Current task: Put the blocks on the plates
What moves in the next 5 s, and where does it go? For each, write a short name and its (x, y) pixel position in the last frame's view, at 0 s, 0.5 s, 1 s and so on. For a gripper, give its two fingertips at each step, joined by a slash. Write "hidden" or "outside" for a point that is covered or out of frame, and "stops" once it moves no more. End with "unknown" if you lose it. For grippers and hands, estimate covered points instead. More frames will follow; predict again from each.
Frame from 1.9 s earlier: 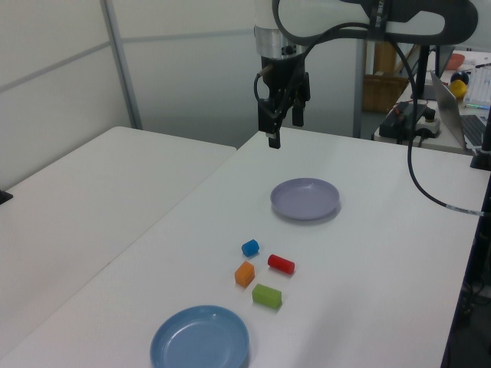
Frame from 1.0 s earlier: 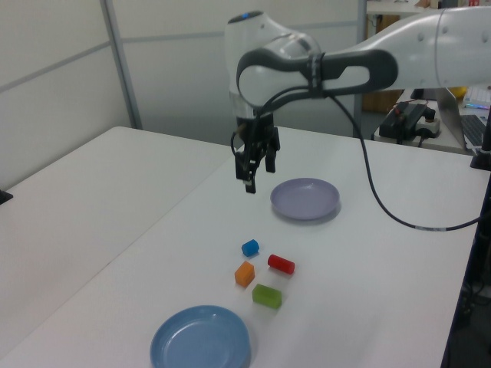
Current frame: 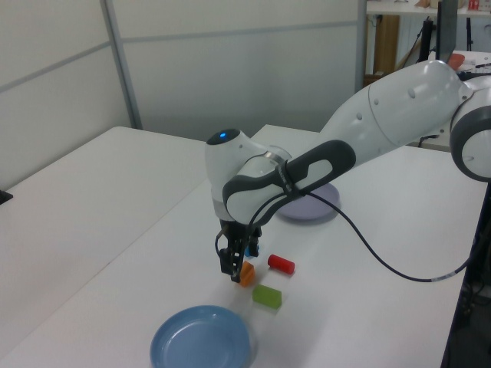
orange block: (245, 274) (245, 275) (236, 253) (209, 296) (193, 325) (191, 331) stops
gripper: (254, 255)/(237, 279) (252, 267)/(238, 286) (243, 248)/(232, 261) (216, 287)/(205, 304) (194, 314)/(183, 331) (198, 311)/(182, 338) (220, 279)/(199, 308) (245, 249)/(224, 274) (289, 252)/(270, 277) (295, 261)/(278, 287) (274, 270)/(258, 294)

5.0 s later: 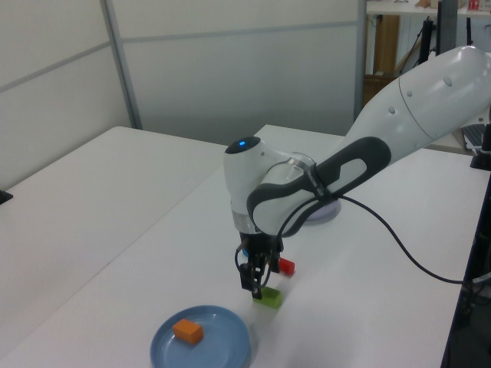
green block: (267, 296) (267, 296) (256, 282) (228, 312) (217, 327) (214, 339) (219, 344) stops
short blue cylinder: (250, 248) (250, 248) hidden hidden hidden hidden (250, 248) (250, 248) (250, 248) (252, 247) (263, 222)
gripper: (275, 272)/(258, 296) (274, 289)/(265, 304) (261, 279)/(255, 288) (233, 304)/(226, 315) (214, 325)/(206, 337) (214, 318)/(197, 344) (232, 246)/(208, 271) (256, 222)/(233, 242) (269, 233)/(246, 251) (260, 245)/(246, 254) (263, 219)/(253, 226)

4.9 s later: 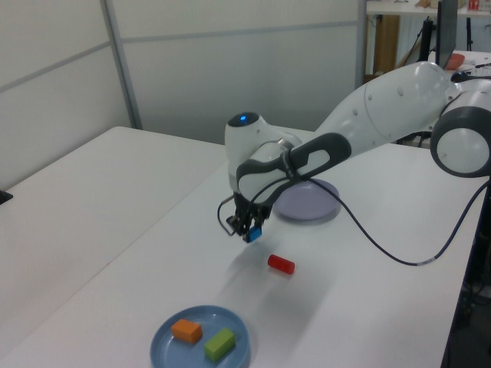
short blue cylinder: (253, 233) (298, 184) (302, 187) (305, 192) (305, 195) (305, 195) (305, 195) (305, 195) (305, 195) hidden (305, 195)
red cylinder: (281, 265) (281, 265) (281, 265) (281, 265) (281, 265) (281, 265) (281, 265) (282, 261) (287, 227) (301, 191) (307, 203)
gripper: (258, 233)/(248, 240) (297, 184)/(291, 192) (311, 185)/(307, 193) (307, 186)/(302, 196) (305, 184)/(294, 202) (297, 206)/(283, 224) (288, 247)/(272, 266) (284, 261)/(277, 271) (281, 225)/(275, 232) (305, 188)/(301, 195) (306, 198)/(304, 205)

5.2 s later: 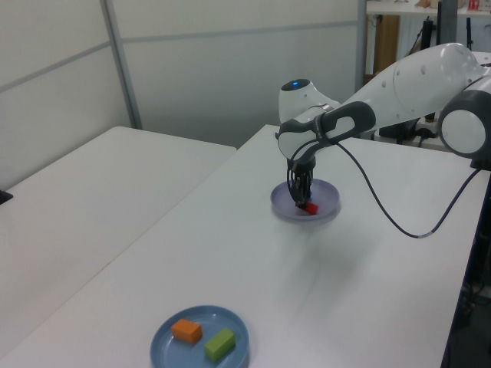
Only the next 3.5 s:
gripper: (307, 197)/(303, 206) (290, 177)/(276, 196) (276, 158)/(252, 176) (289, 140)/(265, 158) (292, 139)/(268, 157) (280, 148)/(258, 168) (272, 151)/(250, 170) (273, 150)/(251, 169)

